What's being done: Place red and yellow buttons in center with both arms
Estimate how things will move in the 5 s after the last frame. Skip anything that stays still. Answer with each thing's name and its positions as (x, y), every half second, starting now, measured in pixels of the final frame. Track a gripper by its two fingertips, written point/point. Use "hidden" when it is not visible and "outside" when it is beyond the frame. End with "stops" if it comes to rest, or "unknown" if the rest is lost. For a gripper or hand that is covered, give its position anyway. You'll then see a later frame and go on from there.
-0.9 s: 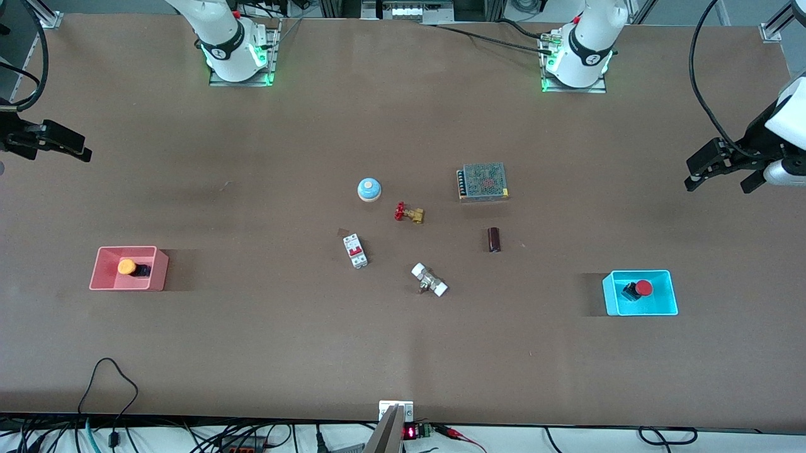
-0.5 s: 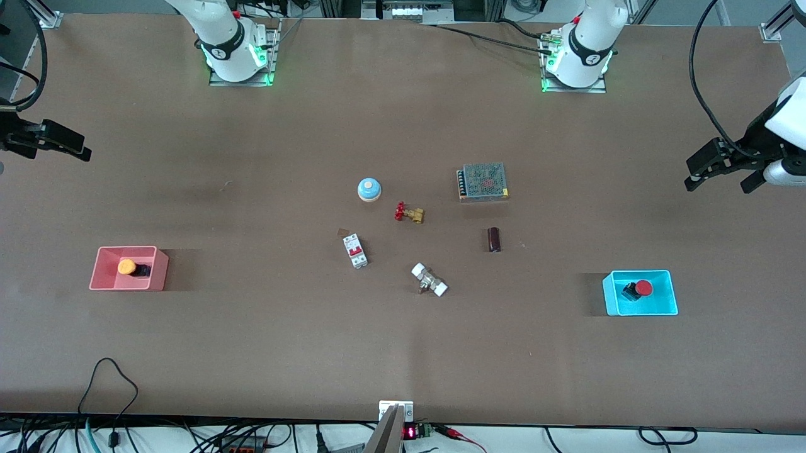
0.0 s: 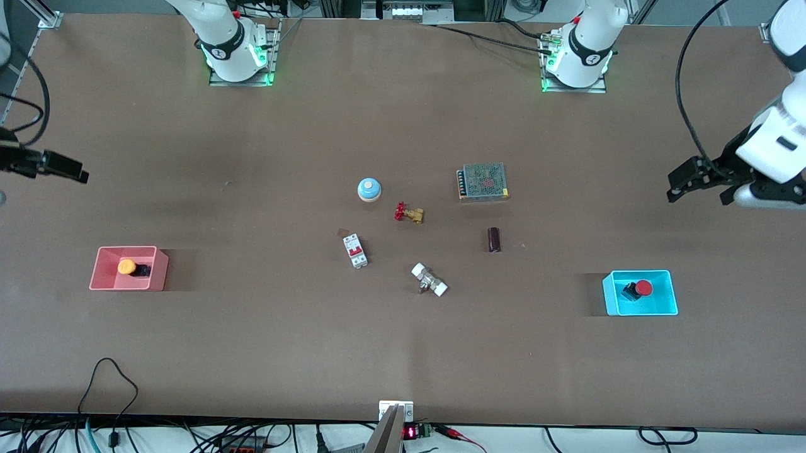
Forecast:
red push button: (637, 289) (637, 289) (637, 289) (637, 289) (639, 290) (647, 293) (655, 293) (623, 277) (560, 265) (527, 256) (519, 252)
yellow push button: (133, 268) (133, 268) (133, 268) (133, 268) (133, 268) (133, 268) (133, 268) (129, 266) (120, 255) (179, 241) (242, 225)
robot's left gripper: (670, 200)/(719, 202) (655, 252)/(698, 252) (644, 282)/(683, 284) (623, 285)/(659, 287) (629, 286)/(656, 287) (638, 290)/(653, 290) (654, 289)/(671, 290) (616, 274)/(633, 273) (555, 263)/(570, 262) (518, 252)/(532, 251) (513, 251)/(531, 250)
robot's right gripper: (37, 174)/(84, 178) (65, 238)/(106, 242) (97, 265)/(135, 267) (102, 265)/(139, 267) (107, 269)/(143, 271) (107, 269)/(143, 269) (118, 270)/(144, 270) (124, 271)/(140, 271) (97, 264)/(115, 262) (174, 241)/(191, 239) (243, 226)/(258, 226)

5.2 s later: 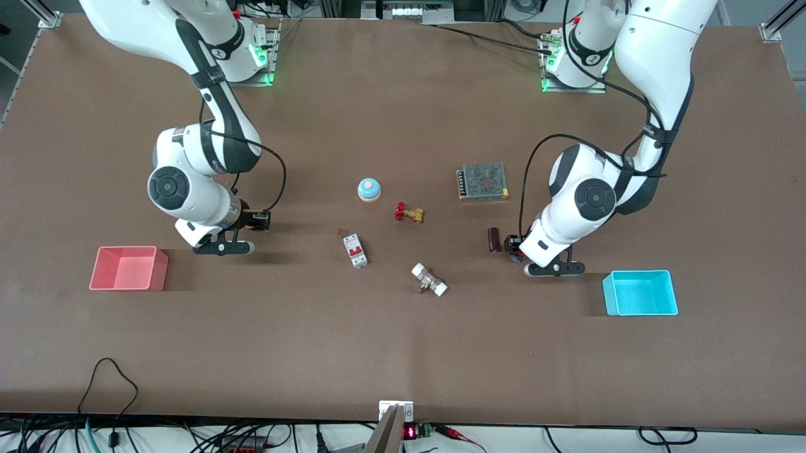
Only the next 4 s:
robot's left gripper: (511, 252)/(535, 251) (530, 259)/(566, 256) (608, 249)/(649, 248) (654, 224)/(700, 227) (687, 205)/(738, 214) (702, 204)/(755, 212) (700, 191)/(754, 200) (703, 188)/(757, 195) (709, 188)/(762, 194)
robot's right gripper: (248, 225)/(263, 225) (261, 218)/(276, 219) (258, 217)/(272, 218) (252, 220)/(275, 222) (221, 224)/(257, 227) (148, 212)/(191, 218) (76, 210)/(122, 217) (40, 182)/(87, 187) (41, 157)/(91, 160)

